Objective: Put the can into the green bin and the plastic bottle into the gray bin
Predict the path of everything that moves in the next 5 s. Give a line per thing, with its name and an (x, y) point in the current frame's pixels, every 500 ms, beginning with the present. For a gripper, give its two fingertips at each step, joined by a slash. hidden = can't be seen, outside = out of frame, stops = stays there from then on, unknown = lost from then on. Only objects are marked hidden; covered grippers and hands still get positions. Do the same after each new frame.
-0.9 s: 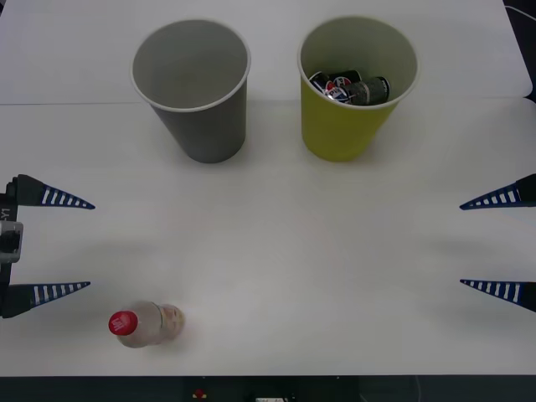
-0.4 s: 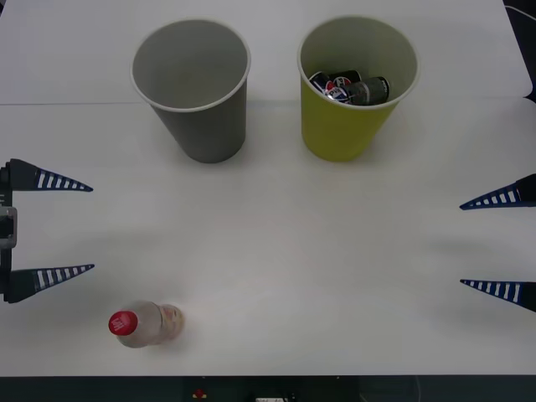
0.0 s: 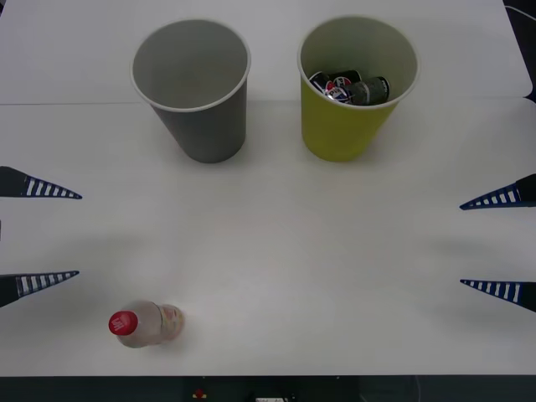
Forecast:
plastic bottle with red cap: (149, 324) (149, 324) (149, 324) (149, 324) (149, 324) (149, 324) (150, 321) (155, 311) (159, 305) (154, 289) (157, 258)
robot's left gripper: (75, 270)/(77, 201) (67, 290)/(78, 223) (69, 306)/(81, 240) (71, 325)/(86, 261) (100, 341)/(112, 278) (136, 348)/(145, 286) (152, 346)/(159, 286) (160, 322)/(161, 308) (163, 313)/(164, 305) (156, 298)/(157, 290) (158, 272)/(159, 265)

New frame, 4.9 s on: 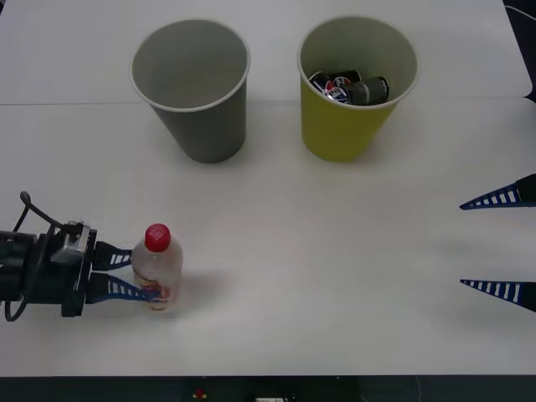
plastic bottle with red cap: (157, 268) (152, 230) (125, 191) (109, 121) (111, 53) (141, 24) (168, 20) (181, 47) (184, 93) (188, 101) (199, 90)
robot's left gripper: (158, 281)/(159, 273) (151, 245)/(150, 238) (123, 207)/(120, 201) (109, 146)/(104, 140) (105, 70)/(100, 65) (133, 27)/(128, 22) (168, 25)/(163, 20) (182, 36)/(161, 12) (171, 56)/(144, 14) (118, 91)/(105, 37) (94, 162)/(92, 97)

